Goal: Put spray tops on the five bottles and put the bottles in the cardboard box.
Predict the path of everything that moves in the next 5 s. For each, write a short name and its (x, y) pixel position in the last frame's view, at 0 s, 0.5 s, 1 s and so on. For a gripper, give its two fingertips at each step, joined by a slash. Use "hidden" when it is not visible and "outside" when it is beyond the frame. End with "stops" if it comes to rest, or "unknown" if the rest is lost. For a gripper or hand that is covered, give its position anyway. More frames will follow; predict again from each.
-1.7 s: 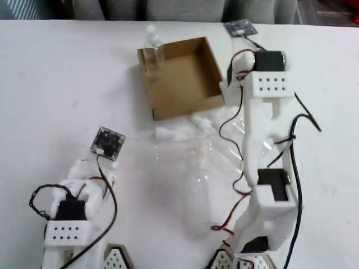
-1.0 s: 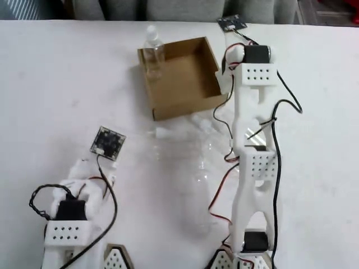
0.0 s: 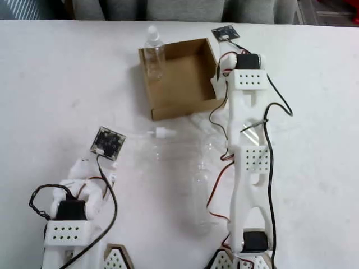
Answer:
left gripper: (103, 174)/(110, 177) (103, 174)/(110, 177) (103, 174)/(110, 177) (103, 174)/(110, 177) (103, 174)/(110, 177) (105, 171)/(114, 174) (108, 165)/(121, 169) (117, 162)/(136, 167) (154, 167)/(180, 175) (184, 171)/(215, 181) (186, 174)/(214, 181)
right gripper: (222, 101)/(229, 99) (220, 104)/(228, 102) (220, 102)/(228, 100) (230, 95)/(238, 93) (239, 119)/(248, 118) (247, 146)/(256, 145) (255, 160)/(264, 160) (261, 171)/(270, 171) stops

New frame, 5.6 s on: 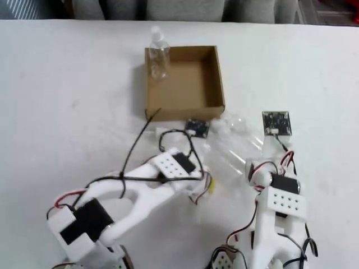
clear plastic bottle: (198, 200) (162, 191) (110, 182) (112, 182) (112, 182) (112, 182) (112, 182) (103, 170) (93, 157) (85, 147) (85, 147)
clear plastic bottle: (181, 152) (181, 152) (181, 152) (181, 152) (181, 152) (181, 152) (181, 152) (180, 153) (179, 154) (179, 157) (181, 166)
left gripper: (187, 177)/(213, 182) (155, 170)/(183, 175) (98, 164)/(126, 163) (98, 168)/(135, 167) (98, 170)/(135, 168) (99, 171)/(134, 170) (99, 173)/(134, 171) (88, 164)/(119, 158) (76, 155)/(104, 145) (67, 149)/(91, 134) (67, 149)/(91, 134)
right gripper: (261, 170)/(269, 171) (261, 170)/(269, 171) (260, 171)/(269, 172) (260, 171)/(269, 172) (260, 171)/(269, 172) (260, 171)/(269, 172) (260, 171)/(269, 172) (224, 163)/(233, 160) (188, 155)/(198, 148) (160, 149)/(171, 139) (165, 151)/(177, 139)

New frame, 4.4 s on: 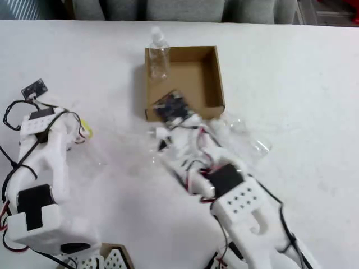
clear plastic bottle: (178, 155) (181, 164) (183, 174) (187, 181) (191, 186) (195, 191) (197, 191) stops
white spray top: (167, 133) (167, 133) (167, 133) (167, 133) (167, 133) (167, 133) hidden hidden hidden hidden (282, 183)
right gripper: (159, 149)/(170, 138) (164, 150)/(176, 139) (169, 152)/(182, 140) (171, 151)/(182, 137) (170, 150)/(178, 132) (169, 148)/(175, 128) (168, 146)/(172, 127) (166, 143)/(170, 128) (176, 146)/(179, 133) (230, 168)/(234, 156) (284, 191)/(289, 178)

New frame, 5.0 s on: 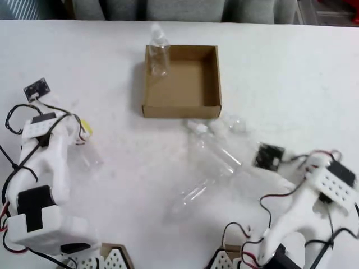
white spray top: (282, 183) (295, 189) (307, 195) (306, 194) (309, 192) (318, 176) (322, 152) (317, 142) (311, 141) (305, 141) (310, 139)
right gripper: (284, 191)/(289, 178) (300, 196)/(308, 185) (315, 202)/(326, 192) (314, 205)/(322, 192) (316, 200)/(324, 190) (324, 176)/(334, 175) (324, 144)/(334, 152) (315, 134)/(326, 142) (306, 135)/(318, 142) (300, 135)/(312, 142) (305, 133)/(317, 140)

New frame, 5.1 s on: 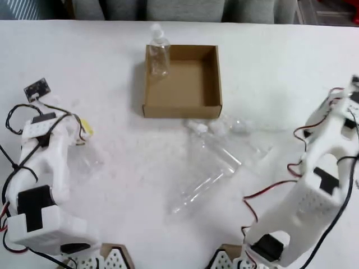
clear plastic bottle: (83, 149) (91, 128) (121, 132) (151, 135) (159, 134) (158, 133) (159, 134) (159, 134) (159, 134) (160, 135) (155, 132)
white spray top: (312, 138) hidden hidden (311, 82) (272, 57) (197, 54) (179, 55) (174, 66) (164, 77) (163, 100) (155, 102)
left gripper: (67, 147)/(92, 134) (72, 117)/(103, 106) (106, 119)/(137, 120) (140, 122)/(172, 133) (147, 118)/(180, 131) (147, 115)/(179, 130) (148, 116)/(180, 133) (149, 117)/(181, 133) (149, 117)/(181, 133) (148, 117)/(182, 131) (141, 114)/(176, 125)
right gripper: (307, 132)/(319, 140) (343, 126)/(357, 132) (318, 104)/(342, 111) (293, 83)/(327, 91) (243, 58)/(283, 59) (177, 60)/(209, 52) (161, 61)/(191, 52) (155, 72)/(186, 62) (149, 85)/(174, 74) (148, 109)/(182, 89) (167, 131)/(190, 118)

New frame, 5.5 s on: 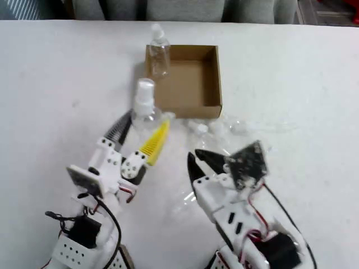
clear plastic bottle: (148, 127) (156, 119) (164, 111) (160, 103) (156, 96) (153, 88) (154, 79) (154, 74) (154, 74) stops
white spray top: (145, 98) (155, 86) (166, 75) (159, 71) (151, 66) (146, 61) (150, 54) (152, 50) (153, 51) stops
left gripper: (133, 109)/(169, 118) (142, 101)/(178, 110) (151, 93)/(186, 102) (146, 86)/(181, 93) (141, 79)/(177, 84) (138, 71)/(173, 75) (141, 65)/(172, 66) (143, 60)/(171, 61) (143, 61)/(170, 61) (144, 62)/(170, 63) (144, 63)/(171, 64)
right gripper: (190, 152)/(196, 150) (180, 145)/(186, 142) (170, 138)/(176, 133) (172, 138)/(178, 134) (174, 137)/(179, 135) (177, 137)/(182, 136) (185, 139)/(191, 138) (190, 140)/(196, 139) stops

